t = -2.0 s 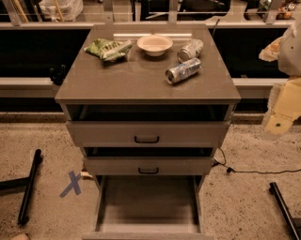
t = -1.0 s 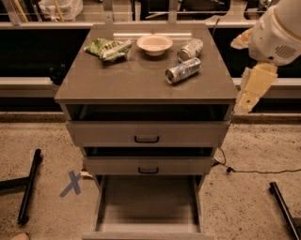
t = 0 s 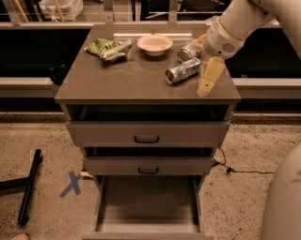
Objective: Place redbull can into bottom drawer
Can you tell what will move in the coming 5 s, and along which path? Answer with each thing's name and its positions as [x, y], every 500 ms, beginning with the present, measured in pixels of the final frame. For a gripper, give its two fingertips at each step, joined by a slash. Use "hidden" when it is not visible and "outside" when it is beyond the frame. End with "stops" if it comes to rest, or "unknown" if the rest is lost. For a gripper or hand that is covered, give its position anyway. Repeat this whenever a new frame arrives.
blue and silver Red Bull can: [183, 71] [183, 71] [183, 71] [183, 72] [187, 79] [188, 76] [196, 72] [203, 76] [200, 82] [200, 95] [194, 120]
robot gripper with yellow fingers: [201, 95]/[192, 47] [194, 94]/[183, 50] [190, 95]/[179, 54] [186, 95]/[177, 60] [182, 90]/[177, 72] [182, 86]/[179, 69] [190, 81]/[187, 64] [196, 87]/[193, 67] [193, 92]/[190, 73] [193, 106]/[191, 86] [186, 130]/[186, 111]

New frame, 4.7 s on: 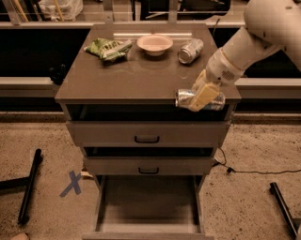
blue and silver Red Bull can: [200, 100] [191, 131] [181, 161] [178, 163] [174, 167] [172, 171] [173, 176] [174, 180] [170, 186] [167, 195] [164, 204]
robot gripper with yellow fingers: [193, 110]/[191, 90] [183, 139]/[183, 121] [173, 169]/[175, 152] [169, 171]/[172, 154] [164, 174]/[168, 158] [162, 178]/[166, 162] [164, 182]/[169, 168] [166, 185]/[170, 172] [163, 191]/[167, 178] [159, 200]/[163, 188] [156, 209]/[160, 198]

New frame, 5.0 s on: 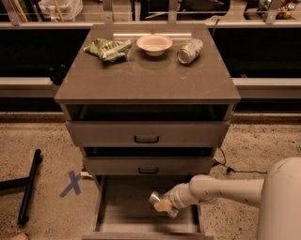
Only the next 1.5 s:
blue and silver Red Bull can: [164, 204] [158, 208] [153, 207] [153, 203]
robot gripper with yellow fingers: [156, 209]/[160, 198] [151, 211]/[155, 201] [146, 210]/[150, 201] [144, 207]/[149, 194]

